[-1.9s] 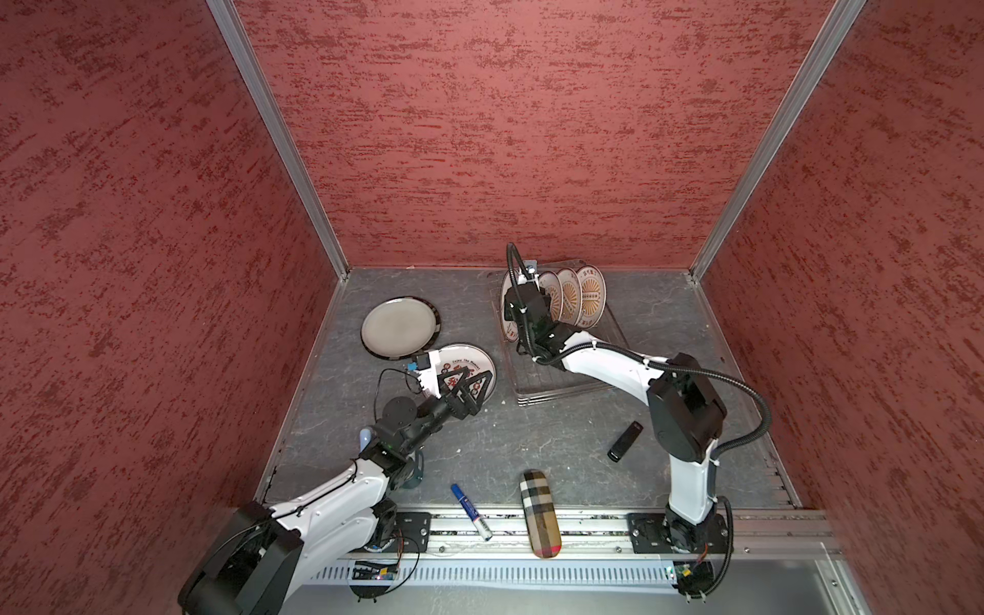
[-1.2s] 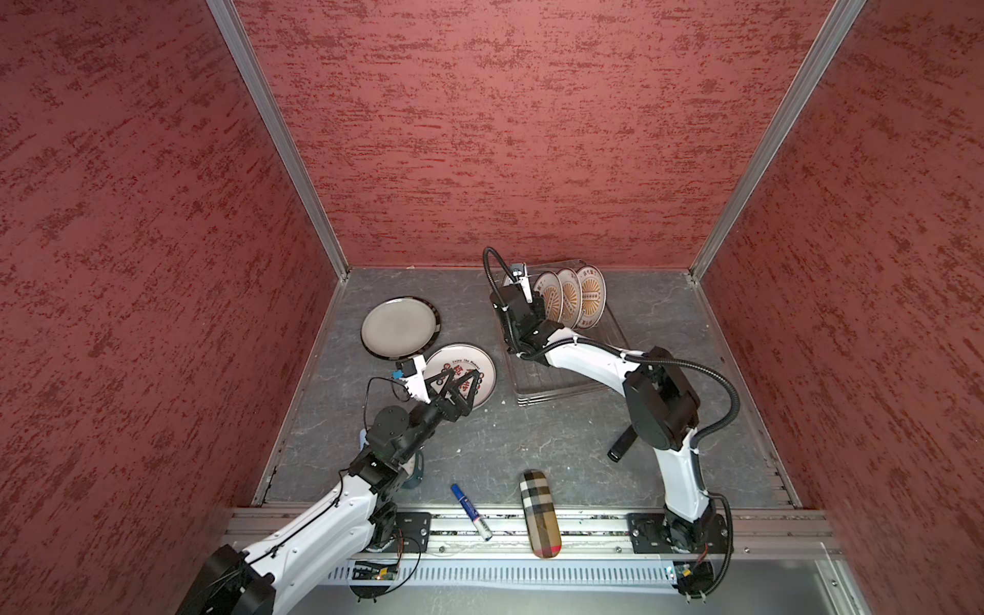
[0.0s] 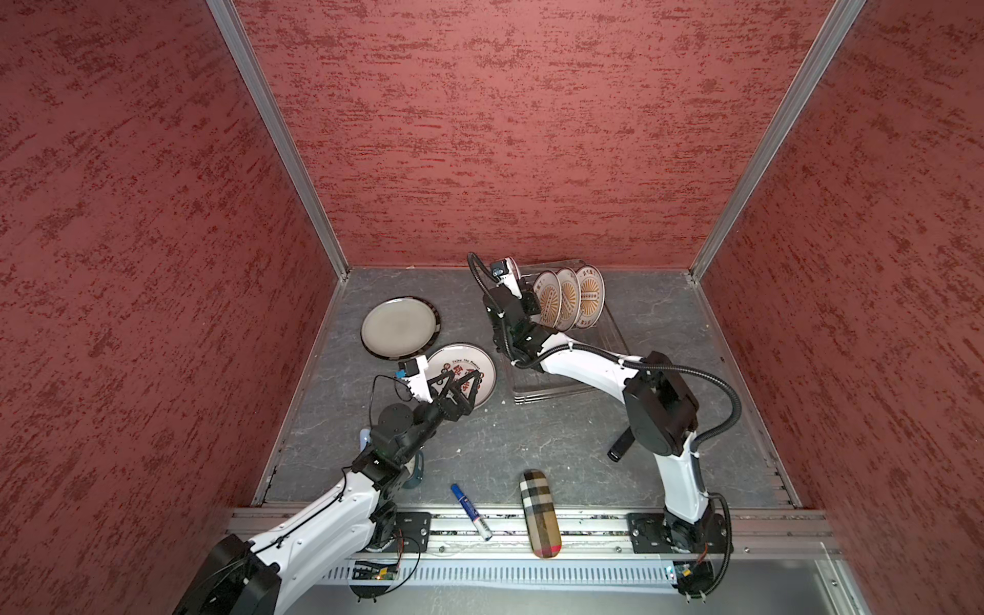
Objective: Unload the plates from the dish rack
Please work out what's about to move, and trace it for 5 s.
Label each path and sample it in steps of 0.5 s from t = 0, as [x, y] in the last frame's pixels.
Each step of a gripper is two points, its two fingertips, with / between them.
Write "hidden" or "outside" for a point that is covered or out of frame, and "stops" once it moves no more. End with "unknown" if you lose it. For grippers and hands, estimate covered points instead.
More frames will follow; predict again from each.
large white plate with orange sunburst: [518, 295] [527, 291] [541, 301] [543, 336] [531, 349] [526, 354] [528, 353] [519, 352] [508, 352] [496, 352] [474, 357]
robot's left gripper: [455, 372]/[479, 373] [459, 372]/[482, 374] [464, 371]/[486, 376] [475, 373]/[498, 377] [490, 369]/[504, 369] [495, 367]/[499, 366] [496, 364]/[497, 363] [494, 367]/[496, 367] [484, 364]/[485, 364] [468, 368]/[469, 368] [444, 375]/[445, 374]
robot's right gripper: [523, 280]/[525, 279] [540, 279]/[543, 279] [570, 292]/[572, 292] [580, 327]/[582, 327] [567, 337]/[568, 336] [562, 340]/[563, 340] [562, 340]/[564, 340] [552, 344]/[567, 340] [553, 344]/[570, 338] [551, 355]/[568, 343] [515, 366]/[535, 345]

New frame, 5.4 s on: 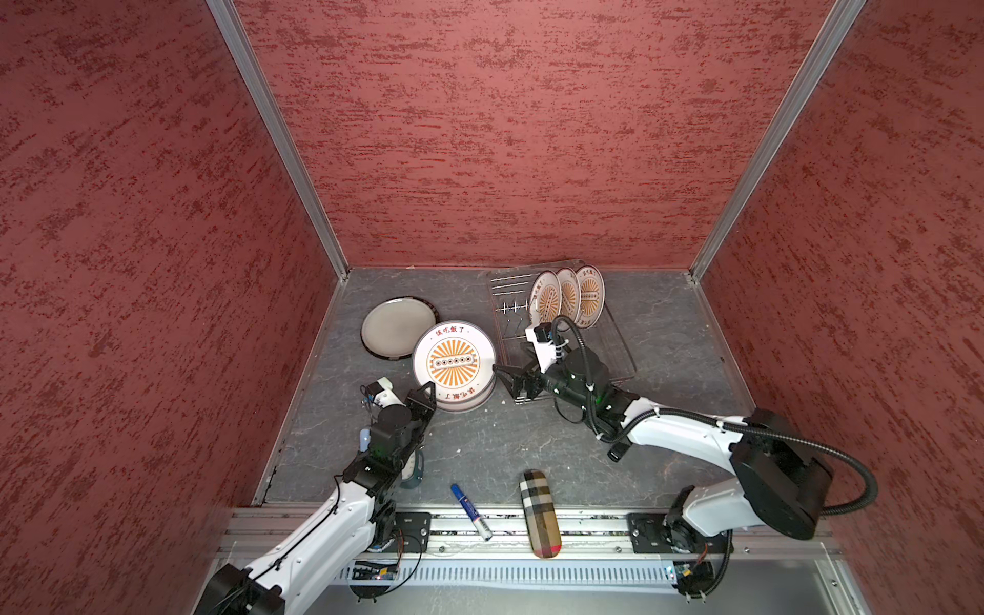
robot's left gripper: [432, 385]/[433, 383] [433, 394]/[434, 392] [435, 397]/[436, 395] [436, 401]/[436, 399] [436, 401]/[439, 391] [431, 401]/[436, 387] [428, 402]/[433, 388] [425, 403]/[430, 389] [418, 403]/[432, 374] [454, 376]/[476, 369] [473, 367]/[498, 367]
robot's right gripper: [493, 368]/[520, 347] [492, 372]/[519, 350] [485, 381]/[509, 356] [481, 384]/[505, 358] [481, 383]/[506, 358] [482, 384]/[507, 359] [482, 384]/[507, 359] [482, 384]/[507, 359] [499, 374]/[528, 352] [539, 327]/[573, 320] [552, 285]/[582, 283]

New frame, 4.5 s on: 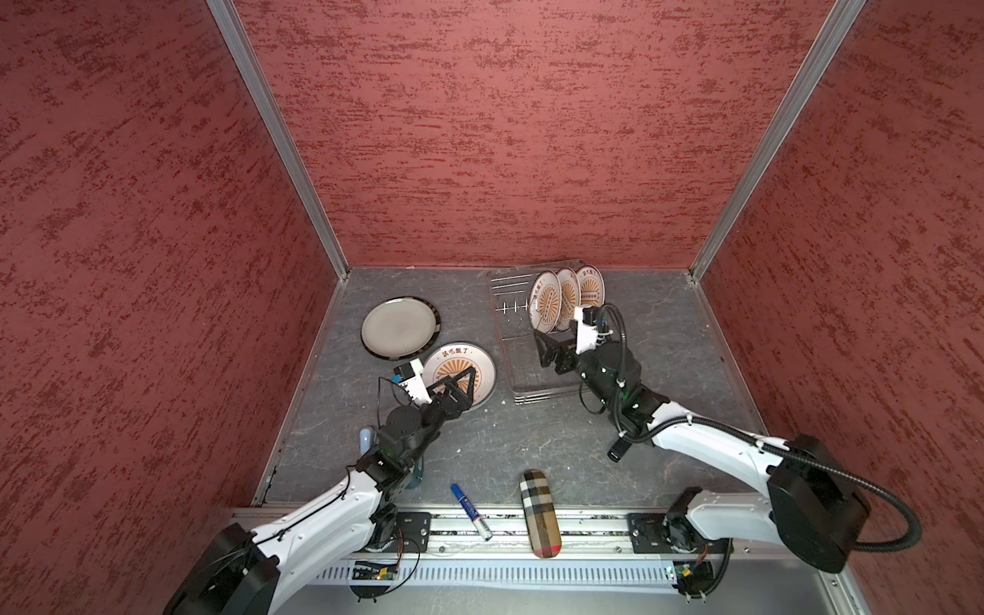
white plate with orange sunburst: [544, 301] [544, 301] [544, 301] [544, 301] [544, 301] [544, 301] [544, 301] [550, 297] [553, 295] [549, 307] [542, 327]
robot's left gripper: [451, 377]/[473, 370] [473, 366]/[497, 366] [476, 367]/[501, 372] [475, 368]/[501, 373] [475, 368]/[501, 373] [474, 369]/[500, 374] [469, 369]/[496, 373] [458, 370]/[485, 373] [458, 370]/[483, 371] [467, 373]/[491, 376] [484, 375]/[504, 380]
robot's right gripper: [535, 332]/[569, 323] [553, 286]/[584, 284] [549, 286]/[570, 287] [556, 287]/[567, 288] [557, 287]/[561, 287] [560, 288]/[562, 288] [559, 288]/[561, 288] [564, 282]/[566, 282] [574, 284]/[576, 284] [574, 296]/[576, 296] [573, 315]/[574, 315]

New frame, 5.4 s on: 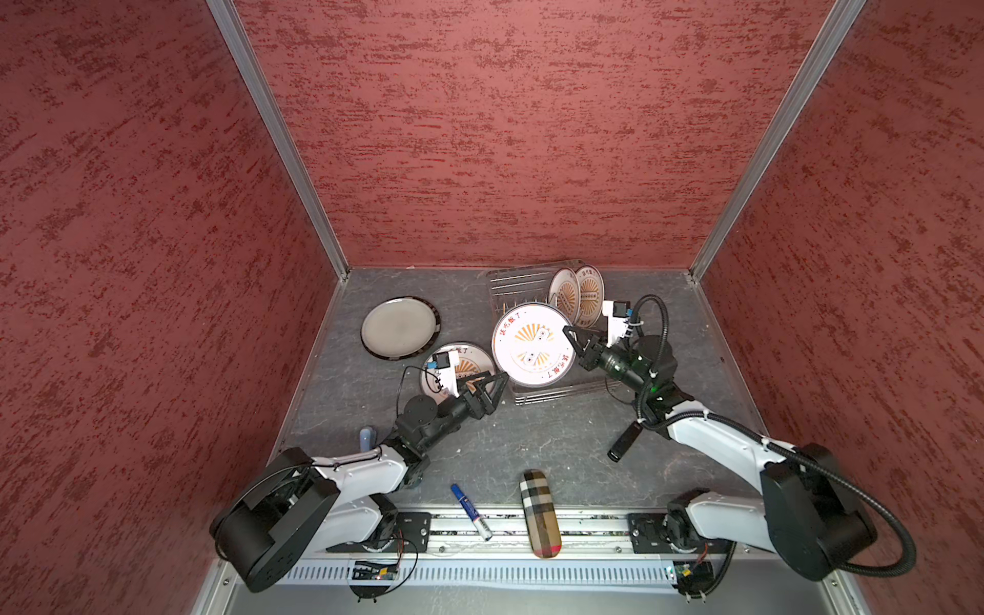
white plate with orange sunburst: [534, 344] [527, 349] [525, 352] [525, 356] [521, 356] [506, 354] [478, 351] [456, 357] [449, 367] [452, 370] [455, 373]
robot's left gripper: [490, 373]/[507, 375] [494, 369]/[501, 369] [495, 369]/[498, 368] [496, 368]/[497, 367] [495, 370]/[496, 370] [477, 368]/[478, 368] [451, 369]/[452, 369] [434, 379]/[435, 378] [430, 389]/[431, 387] [435, 394]/[435, 392] [436, 397]/[439, 391]
robot's right gripper: [564, 328]/[565, 328] [556, 331]/[557, 331] [553, 337]/[553, 337] [552, 338]/[554, 338] [542, 346]/[558, 335] [544, 350]/[561, 337] [523, 365]/[544, 346] [496, 372]/[521, 349] [485, 380]/[511, 355] stops

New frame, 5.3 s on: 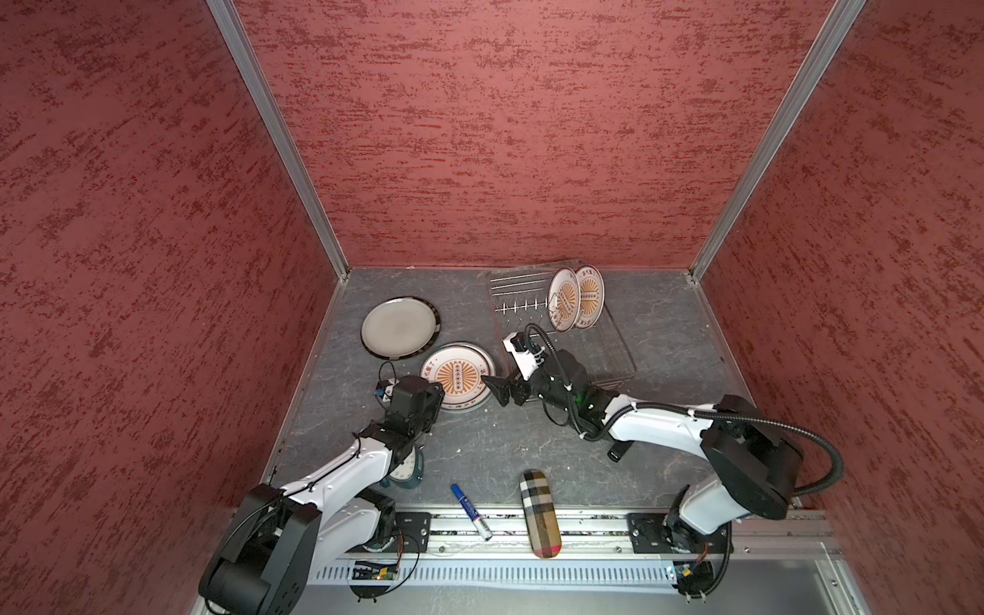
robot's left gripper: [436, 397]/[440, 384] [433, 397]/[438, 382] [433, 398]/[440, 381] [432, 398]/[440, 378] [433, 398]/[442, 378] [429, 397]/[441, 371] [436, 392]/[456, 373] [476, 376]/[500, 382] [490, 375]/[512, 386] stops
robot's right gripper: [482, 378]/[508, 353] [481, 379]/[507, 354] [482, 378]/[508, 353] [482, 378]/[509, 352] [483, 377]/[511, 352] [490, 377]/[518, 354] [522, 340]/[556, 328] [553, 286]/[589, 286] [569, 281]/[590, 283] [577, 284]/[585, 285] [579, 287]/[581, 287]

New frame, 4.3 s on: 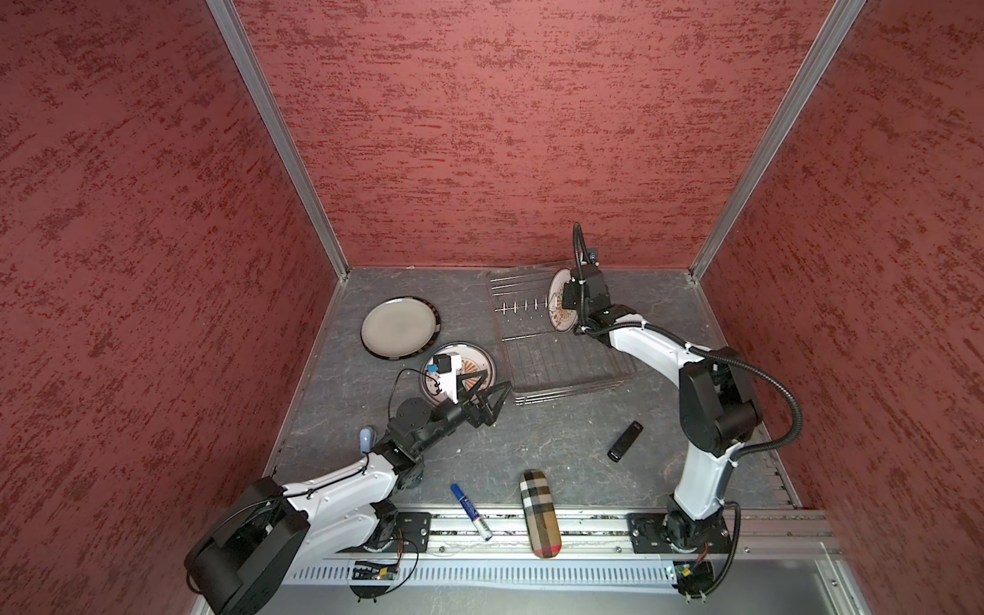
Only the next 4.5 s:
white plate with orange sunburst: [564, 300] [564, 300] [566, 299] [574, 294] [584, 289] [577, 302] [567, 321] [558, 342] [552, 354] [546, 355]
robot's left gripper: [488, 373]/[510, 385] [489, 373]/[511, 384] [489, 372]/[512, 382] [488, 372]/[512, 381] [487, 371]/[509, 378] [480, 369]/[502, 376] [468, 371]/[490, 377] [479, 376]/[501, 383] [498, 374]/[520, 384] [506, 371]/[521, 377]
robot's right gripper: [576, 283]/[586, 284] [579, 287]/[582, 287] [579, 287]/[581, 287] [591, 274]/[593, 274] [604, 280]/[606, 280] [601, 290]/[603, 290] [592, 316]/[593, 315] [588, 332]/[589, 332] [579, 346]/[580, 346] [575, 346]/[576, 345]

